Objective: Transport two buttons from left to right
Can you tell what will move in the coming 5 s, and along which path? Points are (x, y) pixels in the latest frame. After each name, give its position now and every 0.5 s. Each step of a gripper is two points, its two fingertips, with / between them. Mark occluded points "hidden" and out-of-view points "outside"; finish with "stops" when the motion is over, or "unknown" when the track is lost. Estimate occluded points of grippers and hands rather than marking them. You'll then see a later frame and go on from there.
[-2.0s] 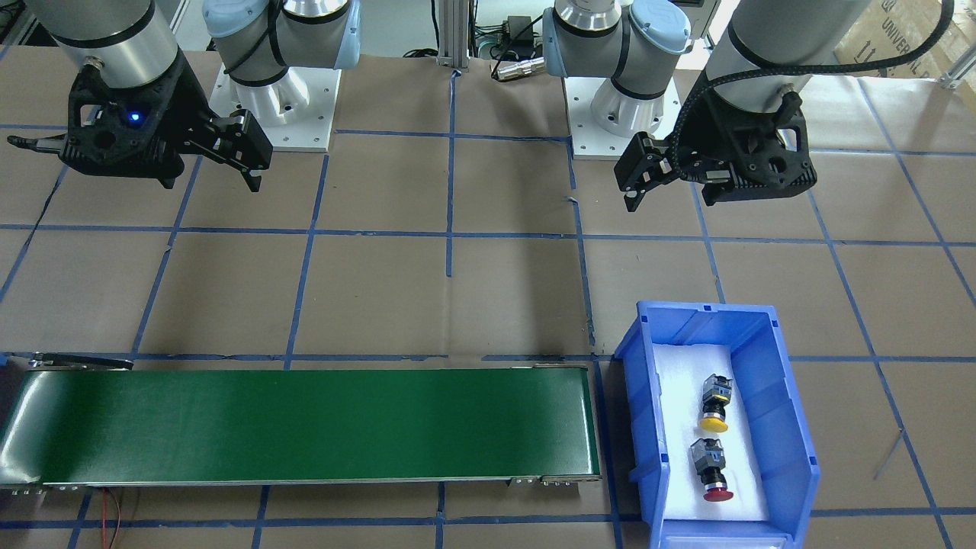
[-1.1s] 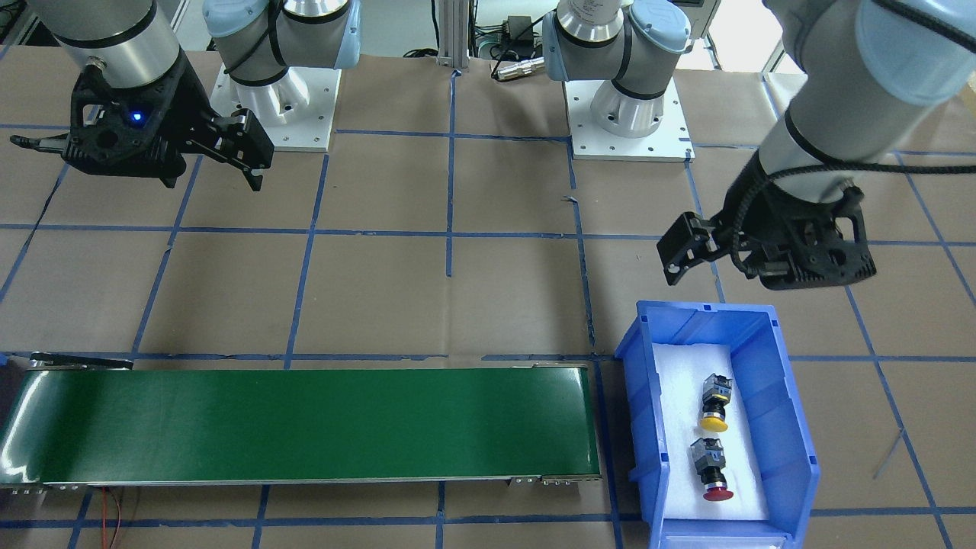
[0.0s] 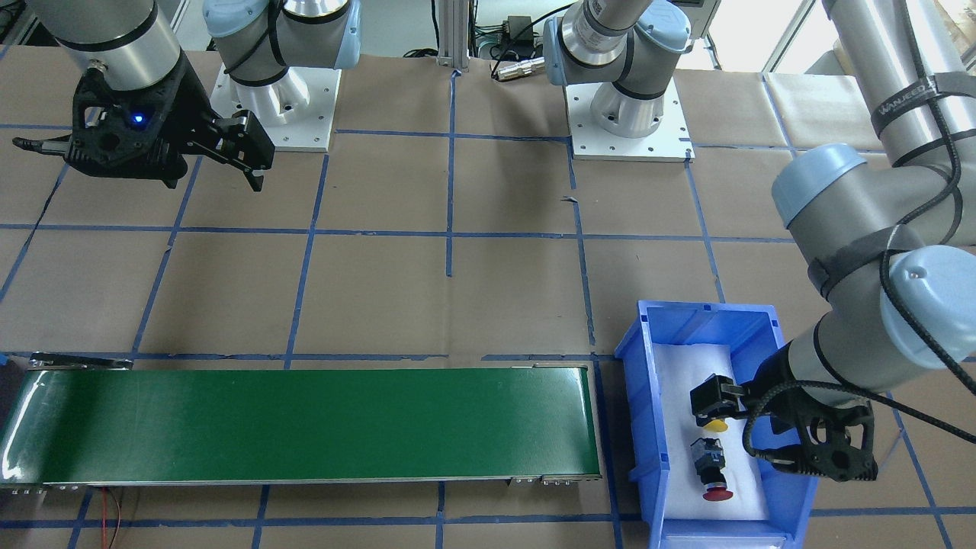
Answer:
red push button: (711, 468) (711, 468) (711, 468) (711, 468) (712, 469) (718, 473) (705, 464) (656, 427) (607, 395) (560, 413) (513, 431)
robot's left gripper: (769, 425)/(700, 418) (749, 444)/(689, 437) (741, 443)/(696, 439) (731, 445)/(689, 441) (725, 445)/(683, 442) (715, 447)/(695, 446) (752, 417)/(728, 417) (716, 368)/(690, 369) (601, 365)/(576, 367) (527, 381)/(503, 384) (507, 402)/(485, 405)

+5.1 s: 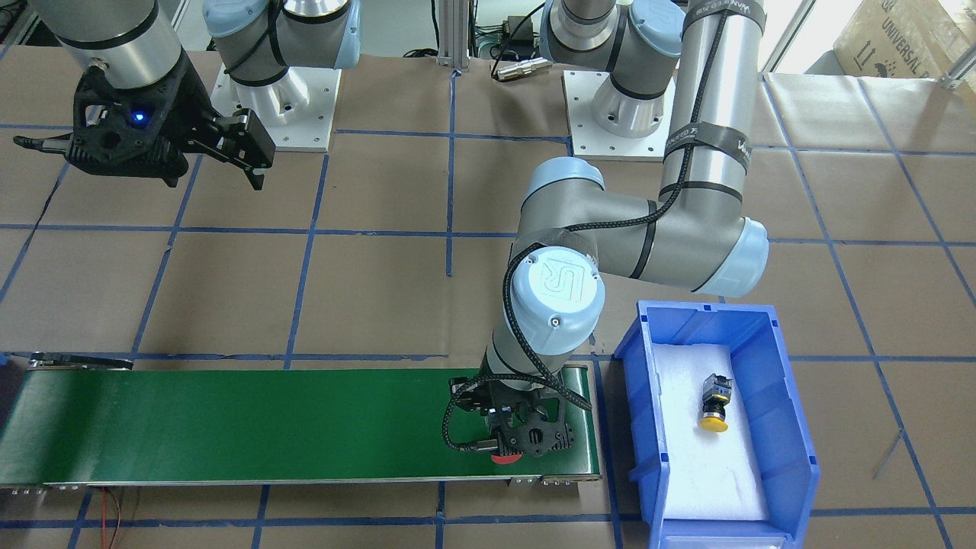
red push button: (503, 435) (482, 437) (460, 440) (440, 442) (430, 442) (419, 442) (409, 442) (399, 442) (389, 443) (377, 443) (361, 444)
robot's left gripper: (506, 405)/(484, 408) (523, 404)/(468, 411) (601, 418)/(535, 425) (736, 430)/(669, 427) (753, 404)/(689, 395) (755, 391)/(697, 382) (737, 395)/(687, 387) (737, 397)/(690, 390) (733, 399)/(687, 392) (731, 403)/(685, 396) (723, 404)/(684, 398)
robot's right gripper: (258, 183)/(180, 180) (258, 183)/(180, 180) (258, 183)/(180, 180) (258, 183)/(180, 180) (257, 184)/(179, 181) (255, 204)/(176, 201) (295, 253)/(218, 254) (349, 314)/(277, 317) (380, 384)/(309, 390) (391, 418)/(322, 424) (386, 412)/(335, 417)

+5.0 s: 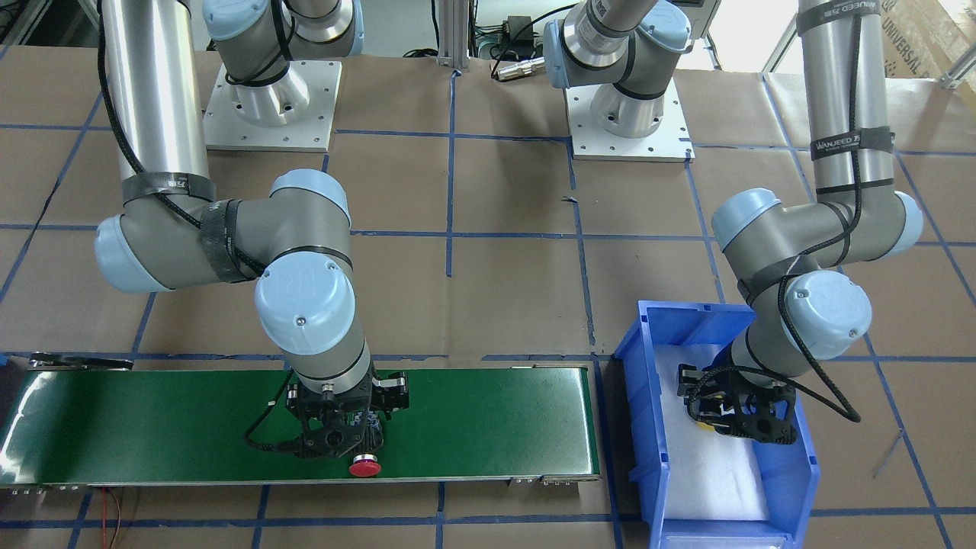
red push button: (366, 444) (310, 448) (253, 452) (223, 454) hidden hidden hidden hidden hidden hidden hidden
yellow push button: (709, 404) (721, 388) (732, 372) (707, 364) (639, 368) (577, 375) (540, 396) (519, 415) (515, 430) (508, 433) (498, 433)
robot's left gripper: (724, 404)/(684, 398) (721, 406)/(700, 403) (741, 377)/(718, 375) (738, 358)/(713, 357) (659, 358)/(635, 358) (583, 370)/(560, 371) (538, 397)/(517, 397) (530, 424)/(509, 424) (545, 423)/(507, 426) (607, 385)/(540, 394) (659, 317)/(587, 318)
robot's right gripper: (388, 412)/(333, 418) (371, 410)/(346, 414) (320, 417)/(293, 422) (176, 392)/(146, 400) (19, 339)/outside outside outside outside outside outside outside

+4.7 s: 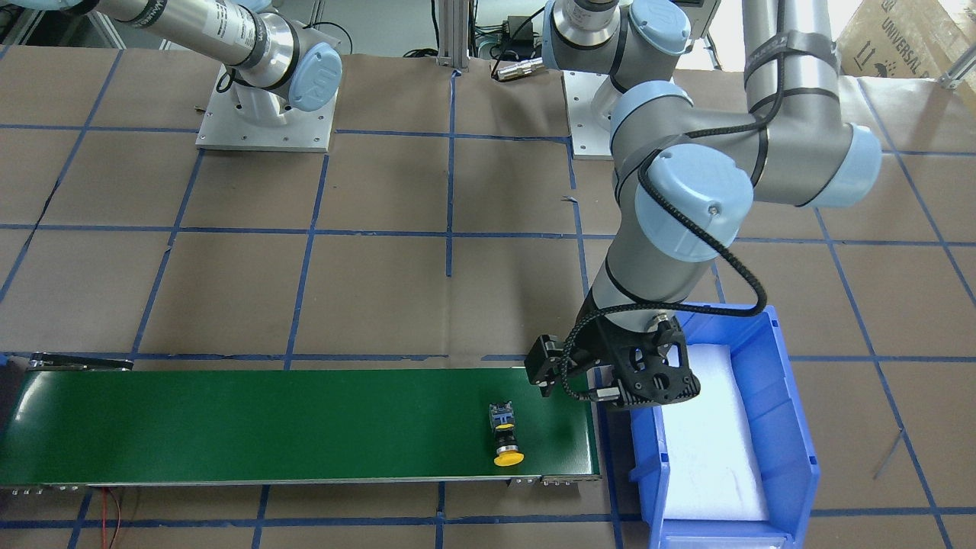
yellow push button: (505, 433) (494, 433) (484, 433) (475, 433) (465, 433) (454, 433) (446, 434) (439, 434) (431, 435) (420, 435) (409, 435)
robot's left gripper: (622, 367)/(554, 374) (691, 279)/(618, 279) (717, 228)/(646, 230) (735, 242)/(665, 248) (765, 242)/(696, 253) (765, 240)/(696, 251) (765, 241)/(696, 252) (764, 242)/(695, 252) (766, 242)/(697, 253) (771, 239)/(701, 249) (774, 225)/(703, 235)
robot's right gripper: outside outside outside outside outside outside (58, 398)/outside (229, 426)/(145, 438) (341, 420)/(266, 423) (387, 400)/(320, 401) (405, 392)/(341, 392)

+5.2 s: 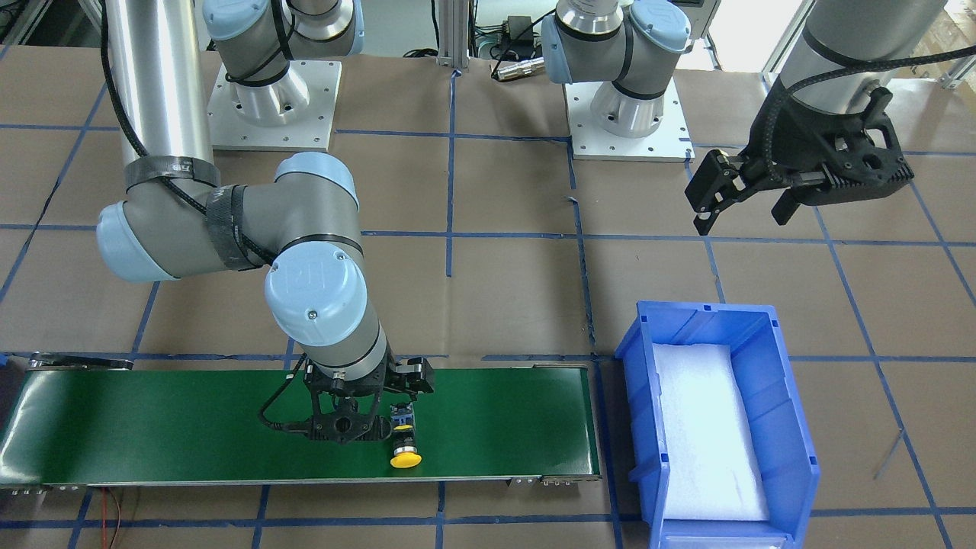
yellow push button: (404, 435) (395, 435) (378, 438) (338, 440) (187, 439) (107, 438) hidden hidden hidden hidden hidden
robot's left gripper: (772, 222)/(701, 231) (763, 221)/(693, 230) (761, 216)/(691, 225) (760, 213)/(691, 222) (760, 211)/(691, 220) (762, 199)/(692, 208) (763, 189)/(693, 198) (758, 197)/(690, 206) (748, 196)/(681, 203) stops
robot's right gripper: (412, 393)/(349, 392) (415, 409)/(351, 409) (406, 419)/(354, 419) (370, 425)/(347, 426) (235, 427)/(209, 431) (34, 404)/(5, 410) outside outside outside outside outside

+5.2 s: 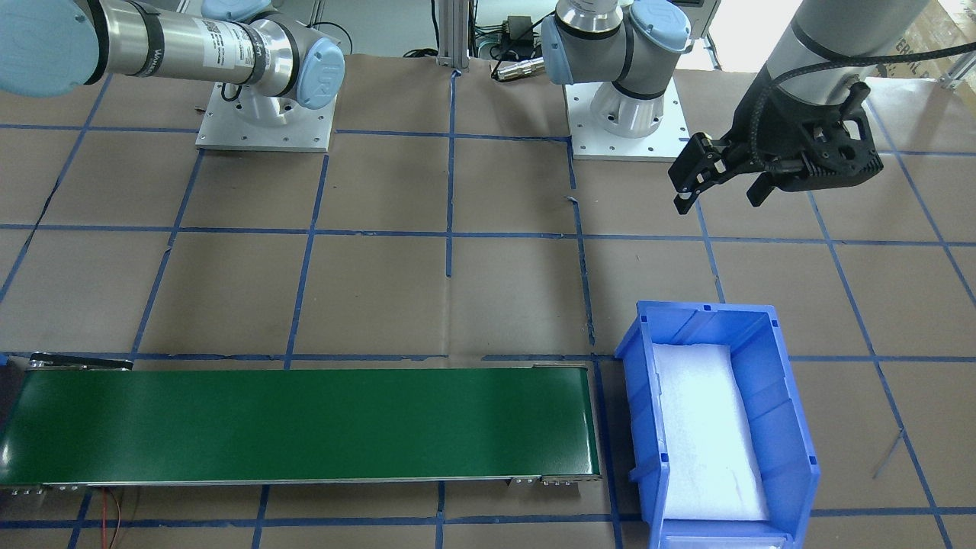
robot's left gripper: (747, 203)/(681, 210) (747, 201)/(680, 208) (740, 202)/(674, 208) (725, 206)/(659, 206) (740, 187)/(671, 186) (738, 174)/(668, 173) (731, 189)/(662, 188) (735, 223)/(663, 222) (732, 228)/(660, 225) (732, 224)/(659, 222) (732, 219)/(658, 216)
robot's right gripper: outside outside outside outside outside outside (45, 399)/outside (172, 336)/(84, 349) (211, 234)/(127, 246) (234, 194)/(155, 199) (281, 190)/(203, 191)

